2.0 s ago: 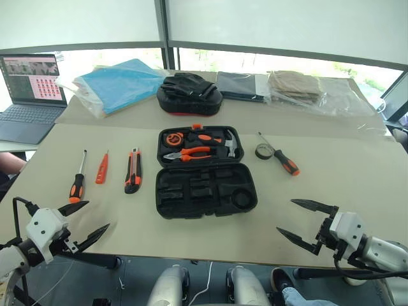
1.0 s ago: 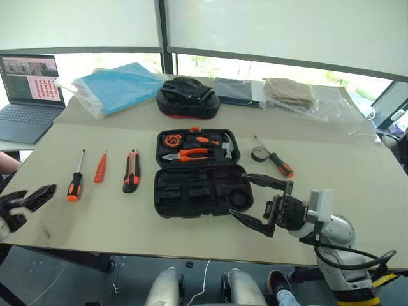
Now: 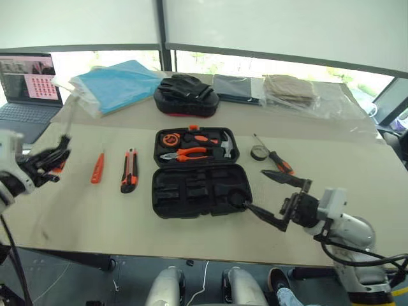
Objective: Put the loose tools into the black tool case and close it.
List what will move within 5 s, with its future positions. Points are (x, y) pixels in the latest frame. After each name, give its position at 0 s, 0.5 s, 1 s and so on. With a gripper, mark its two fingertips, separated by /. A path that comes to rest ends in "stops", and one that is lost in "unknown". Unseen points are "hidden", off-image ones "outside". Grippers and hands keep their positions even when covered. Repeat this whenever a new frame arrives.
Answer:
black and orange flathead screwdriver: (64, 141) (160, 164) (195, 172) (190, 172) (192, 173) (194, 172) (195, 174) (190, 175) stops
left gripper: (64, 148)/(70, 151) (156, 164)/(158, 169) (192, 169)/(192, 175) (190, 169)/(190, 174) (190, 168)/(191, 172) (193, 168)/(193, 173) (194, 170)/(194, 174) (168, 169)/(172, 182) (125, 175)/(135, 200) (134, 168)/(145, 192) (126, 170)/(138, 195)
right gripper: (261, 171)/(244, 203) (279, 169)/(258, 196) (282, 167)/(259, 194) (279, 170)/(258, 196) (277, 180)/(256, 205) (277, 180)/(256, 205) (279, 178)/(258, 201) (315, 189)/(290, 206) (333, 182)/(306, 195) (298, 148)/(282, 161) (285, 152)/(279, 160)

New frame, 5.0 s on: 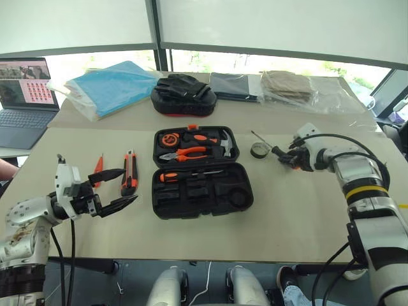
black and orange Phillips screwdriver: (277, 152) (223, 152) (210, 175) (211, 177) stops
orange voltage tester pen: (98, 170) (98, 170) (98, 170) (98, 170) (98, 170) (98, 170) (98, 170) (98, 170) (98, 168) (97, 165) (97, 161)
left gripper: (126, 170)/(138, 195) (133, 183)/(142, 212) (137, 194)/(145, 224) (139, 192)/(147, 222) (143, 184)/(153, 214) (143, 185)/(153, 215) (128, 185)/(142, 211) (72, 199)/(97, 210) (33, 210)/(60, 207) (60, 190)/(77, 189) (86, 169)/(94, 171)
right gripper: (285, 152)/(279, 160) (232, 151)/(235, 161) (222, 168)/(223, 178) (223, 170)/(224, 180) (219, 160)/(224, 176) (209, 175)/(212, 180) (209, 168)/(210, 176) (231, 163)/(226, 182) (256, 169)/(245, 197) (251, 158)/(240, 189) (247, 148)/(236, 182)

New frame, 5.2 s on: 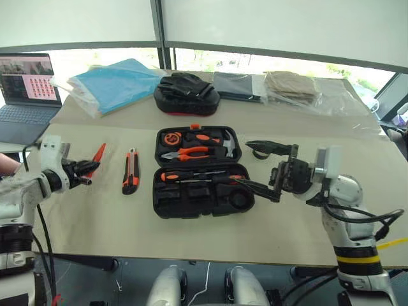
orange voltage tester pen: (96, 160) (157, 178) (181, 190) stops
left gripper: (97, 161)/(101, 164) (149, 177)/(151, 183) (172, 188)/(173, 194) (174, 184)/(175, 190) (177, 180)/(178, 194) (183, 179)/(182, 195) (186, 183)/(184, 188) (175, 185)/(175, 189) (113, 195)/(128, 198) (52, 206)/(81, 207) (90, 181)/(115, 183)
right gripper: (245, 143)/(234, 179) (247, 159)/(239, 190) (244, 166)/(236, 195) (240, 168)/(233, 197) (238, 168)/(231, 197) (234, 167)/(228, 197) (231, 167)/(225, 198) (234, 170)/(228, 201) (244, 169)/(237, 200) (255, 168)/(246, 199) (253, 159)/(243, 191)

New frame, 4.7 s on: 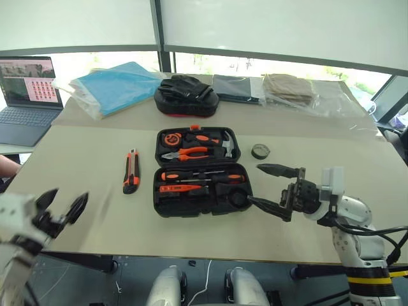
orange and black utility knife: (129, 173) (129, 173) (146, 181) (173, 195) (191, 202) (192, 205) (193, 208) (194, 208) (194, 208) (192, 209) (190, 209)
left gripper: (58, 188)/(89, 192) (111, 176)/(133, 176) (140, 181)/(150, 183) (165, 193)/(171, 201) (184, 198)/(186, 211) (188, 191)/(188, 212) (193, 185)/(190, 214) (194, 188)/(192, 205) (196, 201)/(193, 205) (174, 181)/(178, 193) (153, 161)/(163, 181)
right gripper: (256, 166)/(247, 197) (252, 155)/(241, 187) (250, 161)/(240, 193) (250, 176)/(243, 207) (249, 185)/(244, 216) (249, 181)/(243, 211) (249, 177)/(243, 207) (247, 176)/(240, 205) (245, 176)/(238, 204) (259, 159)/(248, 183) (273, 141)/(258, 163)

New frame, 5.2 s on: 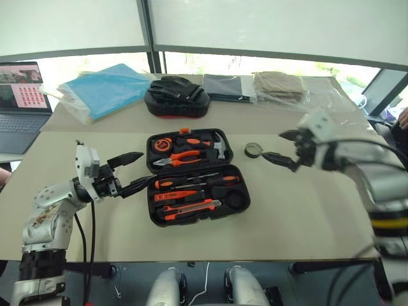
black and orange flathead screwdriver: (187, 179) (187, 179) (187, 179) (187, 179) (187, 179) (187, 179) (187, 179) (188, 182) (189, 193) stops
black and orange Phillips screwdriver: (209, 183) (209, 183) (209, 183) (209, 183) (209, 183) (209, 183) (209, 183) (210, 186) (212, 200) stops
orange voltage tester pen: (178, 194) (178, 194) (178, 194) (178, 194) (178, 194) (178, 194) (178, 194) (178, 197) (177, 208) stops
orange and black utility knife: (189, 210) (189, 210) (189, 210) (189, 210) (189, 210) (189, 210) (189, 210) (189, 213) (187, 226) stops
roll of black tape: (258, 151) (256, 151) (247, 145) (240, 159) (239, 190) (237, 199) (237, 200) (237, 205) (239, 223) stops
black tool case: (198, 177) (198, 177) (198, 177) (198, 177) (198, 177) (198, 177) (198, 177) (198, 179) (199, 191) stops
left gripper: (144, 153)/(157, 177) (153, 158)/(165, 182) (158, 170)/(168, 198) (161, 180)/(168, 210) (161, 182)/(168, 213) (145, 177)/(153, 198) (130, 171)/(138, 177) (153, 175)/(154, 179) (151, 180)/(154, 186) (122, 171)/(138, 181) (157, 171)/(158, 175)
right gripper: (279, 135)/(261, 154) (255, 145)/(248, 163) (244, 144)/(240, 155) (240, 160)/(236, 169) (240, 191)/(235, 200) (242, 178)/(239, 186) (245, 155)/(242, 161) (235, 165)/(234, 169) (244, 178)/(243, 183) (261, 168)/(254, 180) (237, 164)/(234, 170)

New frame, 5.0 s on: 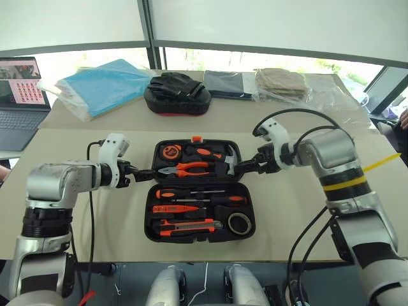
black and orange Phillips screwdriver: (212, 200) (212, 200) (211, 197) (209, 191) hidden hidden hidden hidden hidden hidden hidden
orange voltage tester pen: (177, 208) (177, 208) (177, 205) (176, 200) hidden hidden hidden hidden hidden hidden hidden
orange and black utility knife: (187, 226) (187, 226) (187, 222) (186, 217) hidden hidden hidden hidden hidden hidden hidden
roll of black tape: (239, 223) (239, 223) (238, 219) (236, 212) hidden hidden hidden hidden hidden hidden hidden
black tool case: (199, 191) (199, 191) (198, 185) (196, 187) (196, 204) (198, 204) (197, 198) (195, 187) (198, 183) stops
left gripper: (157, 171)/(158, 175) (157, 168)/(158, 172) (151, 164)/(153, 168) (138, 170)/(143, 178) (135, 182)/(141, 193) (152, 175)/(153, 181) (156, 176)/(155, 180) (146, 178)/(146, 182) (161, 169)/(161, 172) (188, 165)/(188, 167) (190, 164)/(190, 167)
right gripper: (237, 164)/(234, 170) (237, 165)/(235, 170) (241, 161)/(239, 166) (251, 166)/(249, 175) (255, 191)/(252, 204) (244, 219)/(242, 226) (232, 222)/(231, 225) (236, 193)/(235, 197) (240, 191)/(239, 194) (232, 198)/(231, 201) (228, 198)/(227, 201)

